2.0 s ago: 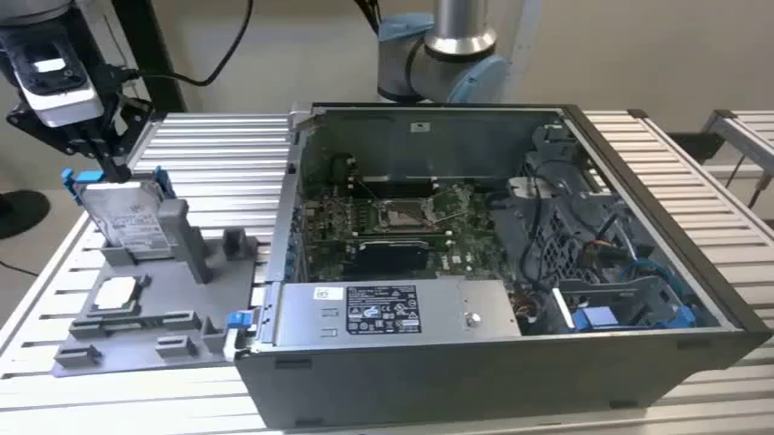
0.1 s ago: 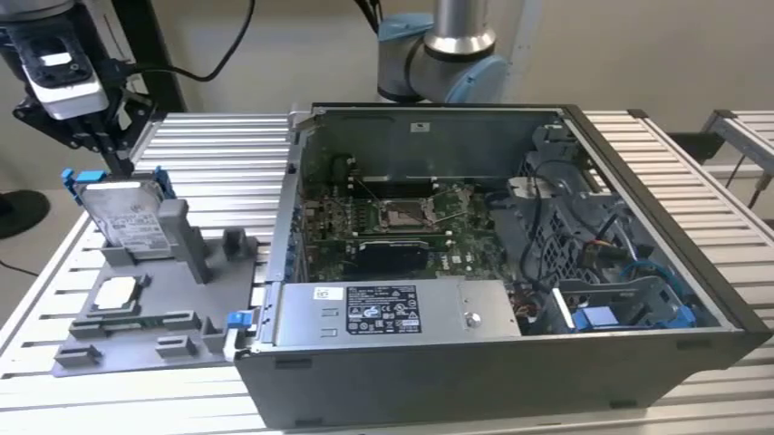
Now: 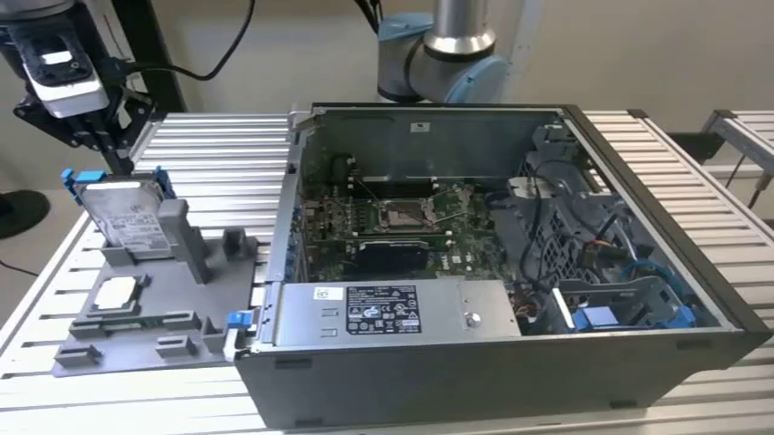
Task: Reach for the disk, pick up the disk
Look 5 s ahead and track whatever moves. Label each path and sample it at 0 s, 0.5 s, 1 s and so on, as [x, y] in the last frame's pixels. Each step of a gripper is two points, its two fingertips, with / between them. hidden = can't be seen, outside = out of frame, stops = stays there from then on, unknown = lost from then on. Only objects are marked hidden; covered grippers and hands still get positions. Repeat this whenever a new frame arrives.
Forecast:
gripper: [129, 174]/[129, 174] [120, 168]/[120, 168] [107, 163]/[107, 163] [91, 163]/[91, 163] [83, 163]/[83, 163] stops

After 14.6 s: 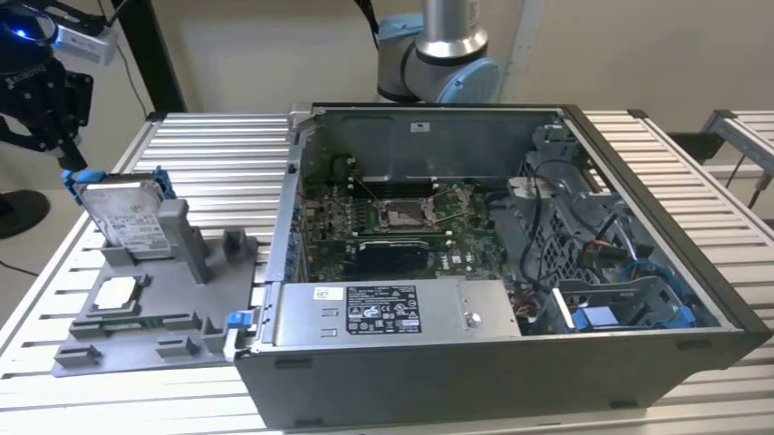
gripper: [77, 169]/[77, 169] [78, 170]/[78, 170] [78, 170]/[78, 170] [79, 170]/[79, 170] [82, 170]/[82, 170] [84, 170]/[84, 170] [94, 138]/[61, 186] stops

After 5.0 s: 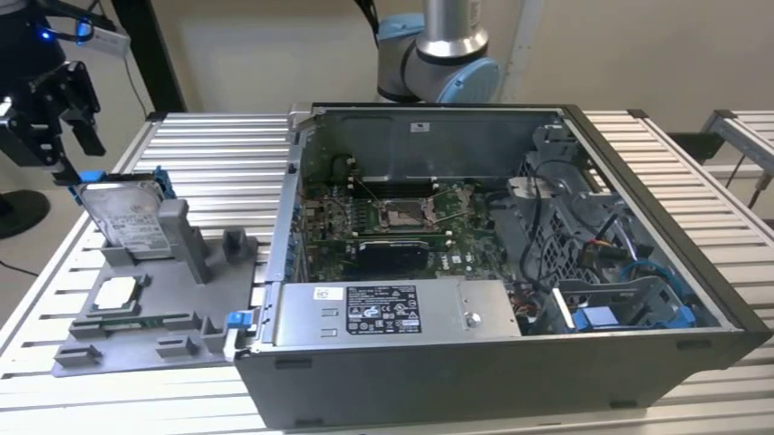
gripper: [97, 141]/[66, 189] [100, 145]/[70, 192] [103, 149]/[74, 196] [106, 153]/[78, 200] [109, 159]/[82, 205] [113, 164]/[86, 210] [115, 169]/[89, 215] [117, 174]/[92, 220] [120, 179]/[95, 226] [122, 185]/[98, 231] [125, 189]/[101, 235]

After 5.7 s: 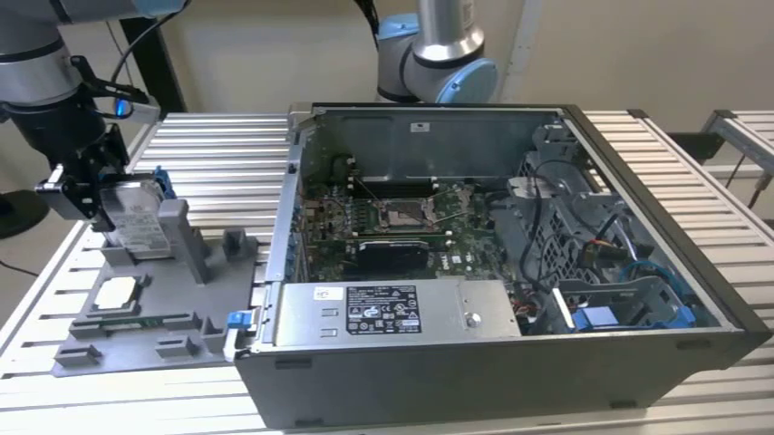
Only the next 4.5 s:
gripper: [125, 189]/[101, 235] [117, 218]/[117, 218] [117, 218]/[117, 218] [117, 218]/[117, 218] [117, 218]/[117, 218] [117, 218]/[117, 218] [117, 218]/[117, 218] [117, 218]/[117, 218] [115, 215]/[115, 215] [113, 211]/[113, 211]

